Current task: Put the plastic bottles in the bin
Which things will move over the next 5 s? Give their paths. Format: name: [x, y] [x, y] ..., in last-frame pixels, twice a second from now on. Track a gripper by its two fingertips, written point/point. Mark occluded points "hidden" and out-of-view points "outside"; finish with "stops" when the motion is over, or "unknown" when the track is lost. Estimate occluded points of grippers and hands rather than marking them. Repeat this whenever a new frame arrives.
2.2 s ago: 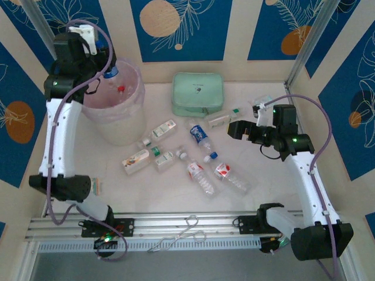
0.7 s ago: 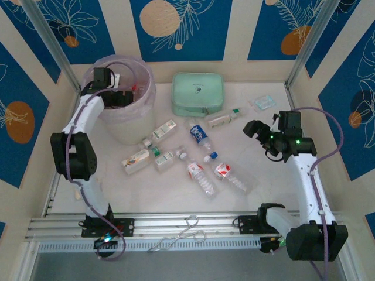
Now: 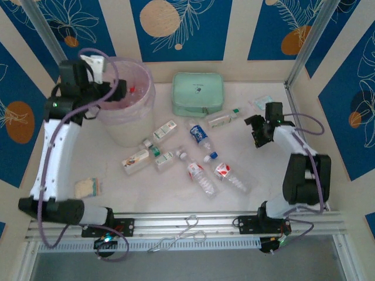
clear bottle with green neck band: [223, 118] [223, 118] [223, 118] [237, 120] [229, 144] [220, 147] [217, 142] [195, 117] [141, 61] [124, 80] [126, 94]
robot's left gripper: [97, 82]/[123, 84] [142, 124]/[163, 132] [146, 127]/[167, 135] [150, 122]/[170, 131] [180, 125]/[196, 131] [208, 142]/[222, 148] [214, 145]/[222, 147] [204, 124]/[212, 127] [137, 65]/[148, 66] [114, 76]/[125, 78] [121, 99]/[130, 102]
robot's right gripper: [248, 125]/[255, 140] [234, 105]/[242, 121] [233, 107]/[237, 116] [250, 110]/[252, 116] [241, 120]/[245, 124] [219, 125]/[222, 128] [219, 124]/[222, 127] [237, 123]/[249, 132] [243, 132]/[256, 143] stops

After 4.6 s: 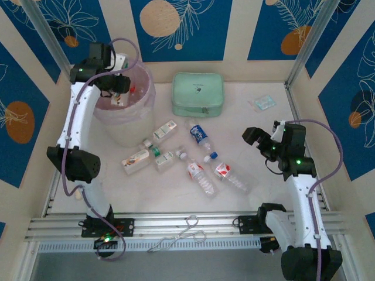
bin with pink liner: [119, 100] [120, 100] [124, 98] stops
clear bottle with green neck band: [120, 84] [127, 97] [132, 97] hidden hidden hidden hidden hidden hidden [121, 100] hidden
red-label water bottle: [228, 174] [228, 174] [228, 174] [228, 174] [228, 174] [227, 175] [222, 153] [196, 117] [195, 118] [193, 119] [168, 84]
robot's left gripper: [115, 83]/[125, 85] [122, 103]/[131, 106] [120, 105]/[138, 109] [112, 93]/[134, 97] [103, 89]/[127, 92] [102, 94]/[127, 97] [111, 94]/[133, 95] [158, 107]/[176, 116] [183, 111]/[197, 117] [189, 111]/[198, 114] [160, 79]/[170, 82]
robot's right gripper: [246, 134]/[260, 145] [240, 136]/[256, 144] [224, 150]/[243, 143] [230, 170]/[243, 154] [233, 184]/[244, 170] [234, 183]/[241, 175] [232, 161]/[239, 155] [201, 132]/[206, 127] [193, 135]/[198, 130] [192, 135]/[201, 128] [207, 138]/[222, 125]

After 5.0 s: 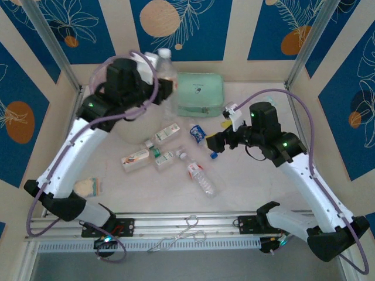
red-label water bottle: [168, 84] [120, 77] [125, 88] [128, 95] stops
red-label water bottle: [199, 176] [199, 176] [199, 176] [199, 176] [199, 176] [199, 176] [199, 176] [199, 176] [199, 176] [200, 174] [203, 164]
robot's left gripper: [161, 80]/[171, 83] [117, 68]/[127, 70] [121, 86]/[130, 88] [127, 101]/[134, 102] [127, 98]/[136, 100] [120, 97]/[136, 100] [108, 76]/[130, 79] [99, 83]/[124, 83] [125, 97]/[147, 99] [157, 130]/[174, 131] [159, 131]/[174, 130]
robot's right gripper: [206, 138]/[222, 125] [212, 143]/[230, 132] [214, 147]/[231, 137] [214, 146]/[232, 136] [215, 148]/[233, 139] [214, 151]/[233, 142] [208, 178]/[225, 164] [202, 188]/[219, 175] [202, 194]/[220, 182] [204, 193]/[219, 185] [209, 184]/[220, 180]

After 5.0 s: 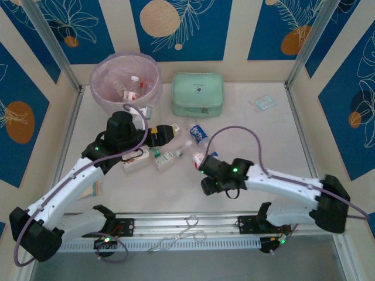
red-label water bottle: [203, 165] [209, 143] [203, 137] [194, 122] [186, 107] [172, 89] [128, 56] [124, 79] [125, 87] [124, 89] [122, 89]
robot's left gripper: [159, 131]/[174, 130] [182, 135]/[196, 135] [200, 141]/[211, 141] [202, 138]/[211, 138] [198, 135]/[207, 135] [172, 93]/[182, 93] [123, 59]/[135, 59] [117, 85]/[127, 88] [120, 94]/[132, 99] [117, 96]/[137, 102] [107, 82]/[130, 87]
robot's right gripper: [209, 186]/[220, 181] [205, 165]/[215, 163] [197, 160]/[206, 157] [196, 162]/[209, 157] [207, 158]/[224, 152] [217, 128]/[236, 130] [224, 129]/[242, 132] [226, 128]/[244, 131] [225, 127]/[243, 129] [223, 127]/[240, 130] [218, 137]/[237, 136]

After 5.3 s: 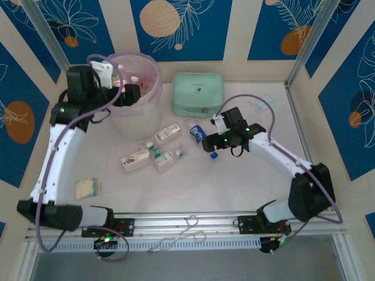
red-label water bottle: [120, 89] [120, 89] [120, 89] [120, 89] [120, 89] [120, 89] [120, 89] [120, 89] [124, 90] [128, 91] [130, 92]
blue-label Pepsi bottle: [200, 137] [200, 137] [203, 134] [210, 131] [217, 138] [217, 138] [186, 108] [136, 60] [128, 71] [119, 81] [114, 89]
robot's left gripper: [117, 87]/[139, 88] [154, 124]/[170, 124] [157, 129]/[172, 126] [169, 126]/[184, 124] [204, 127]/[218, 126] [216, 128]/[224, 127] [206, 108]/[213, 108] [131, 48]/[140, 47] [96, 43]/[106, 42] [110, 74]/[118, 74] [114, 81]/[122, 81]
robot's right gripper: [207, 145]/[223, 139] [201, 148]/[213, 143] [202, 148]/[212, 145] [216, 143]/[225, 141] [216, 152]/[222, 152] [213, 154]/[219, 153] [209, 155]/[223, 154] [207, 156]/[222, 157] [206, 157]/[221, 156] stops

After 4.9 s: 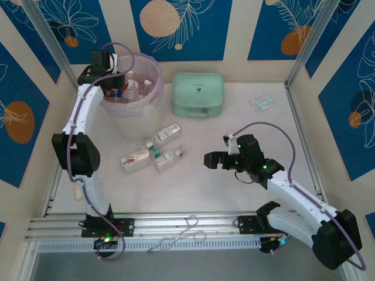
small green-label bottle: [168, 159] [168, 159] [168, 159] [168, 159] [168, 159] [168, 159] [168, 159] [168, 159] [168, 156] [165, 121] [138, 68]
robot's left gripper: [114, 81]/[122, 81] [104, 70]/[127, 72] [109, 67]/[120, 67] [118, 78]/[121, 78] [111, 75]/[121, 76] [102, 70]/[121, 74] [158, 129]/[175, 141] [161, 151]/[178, 163] [164, 157]/[175, 164] [176, 129]/[185, 135] [128, 68]/[141, 70]
robot's right gripper: [205, 158]/[221, 157] [205, 158]/[221, 157] [204, 158]/[220, 157] [203, 160]/[219, 158] [203, 160]/[219, 158] [206, 153]/[223, 152] [222, 144]/[240, 145] [226, 143]/[243, 145] [226, 145]/[244, 148] stops

